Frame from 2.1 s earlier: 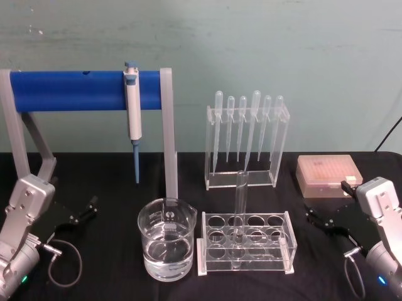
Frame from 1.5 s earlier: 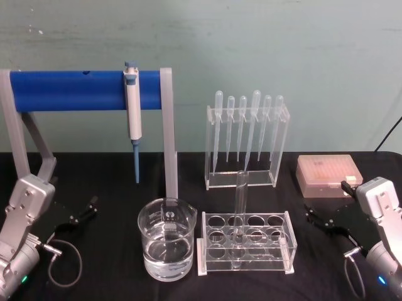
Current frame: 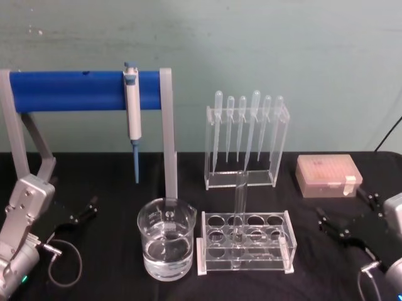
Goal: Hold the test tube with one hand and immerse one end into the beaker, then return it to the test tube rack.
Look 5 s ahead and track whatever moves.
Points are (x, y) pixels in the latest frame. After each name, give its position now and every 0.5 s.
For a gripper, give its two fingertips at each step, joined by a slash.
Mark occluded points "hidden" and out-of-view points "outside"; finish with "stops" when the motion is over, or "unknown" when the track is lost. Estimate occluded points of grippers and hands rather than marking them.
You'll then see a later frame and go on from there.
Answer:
glass test tube: (239, 220) (239, 220) (239, 220) (240, 220) (241, 220) (242, 217) (245, 212) (247, 199) (248, 188) (248, 181) (248, 181)
robot's right gripper: (319, 211)/(357, 192) (285, 227)/(319, 206) (240, 206)/(271, 187) (222, 188)/(251, 174) (222, 186)/(240, 177) (229, 180)/(234, 178) (231, 176)/(235, 174) (228, 167)/(233, 163) (228, 148)/(233, 144) (229, 144)/(234, 140) (229, 144)/(234, 140)

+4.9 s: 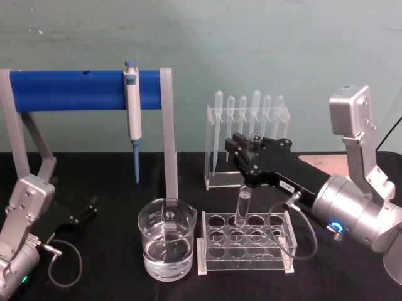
glass test tube: (248, 181) (248, 181) (248, 181) (237, 169) (192, 159) (183, 173) (174, 187) (168, 199) (168, 208) (168, 212) (168, 213)
robot's right gripper: (229, 144)/(234, 140) (229, 144)/(234, 140) (229, 144)/(234, 140) (218, 133)/(224, 129) (168, 122)/(174, 118) (147, 136)/(152, 131) (144, 154)/(149, 149) (144, 169)/(148, 164) (145, 179)/(149, 174) (145, 186)/(150, 181) (145, 186)/(149, 181)

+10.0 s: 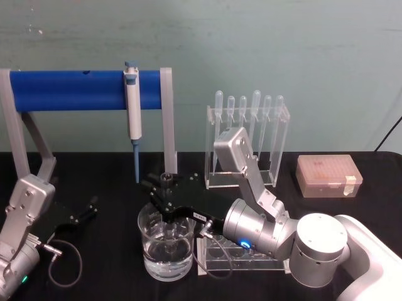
glass test tube: (168, 213) (168, 213) (168, 213) (168, 213) (168, 213) (168, 213) (168, 213) (168, 213) (168, 213) (168, 213) (169, 199)
robot's right gripper: (145, 185)/(150, 181) (145, 185)/(150, 181) (145, 185)/(150, 181) (145, 185)/(150, 181) (145, 185)/(150, 181) (145, 185)/(150, 181) (145, 185)/(150, 181) (145, 185)/(150, 181) (145, 185)/(150, 181) (145, 185)/(150, 181) (145, 171)/(150, 166)

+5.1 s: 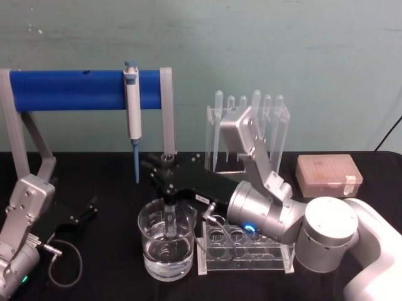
glass test tube: (169, 196) (174, 169) (197, 151) (221, 159) (242, 178) (242, 189) (242, 198) (241, 204) (240, 210) (240, 214) (241, 217)
robot's right gripper: (145, 166)/(150, 161) (151, 135)/(156, 130) (173, 109)/(178, 105) (210, 123)/(215, 118) (221, 145)/(226, 140) (223, 158)/(228, 153) (222, 165)/(227, 161) (222, 173)/(227, 169) (221, 179)/(226, 175) (221, 184)/(226, 180) (225, 188)/(230, 184)

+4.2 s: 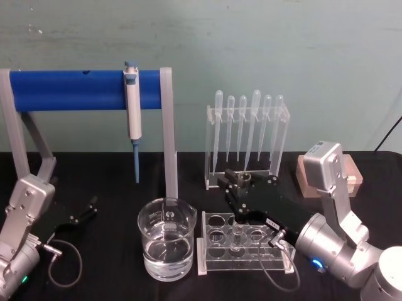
glass test tube: (240, 212) (241, 215) (242, 219) stops
robot's right gripper: (221, 180)/(226, 176) (223, 186)/(228, 182) (225, 189)/(230, 185) (222, 192)/(232, 184) (223, 177)/(250, 157) (251, 159)/(288, 135) (313, 164)/(355, 147) (302, 203)/(340, 185) (303, 205)/(342, 186) (304, 199)/(343, 181) (304, 199)/(343, 181)

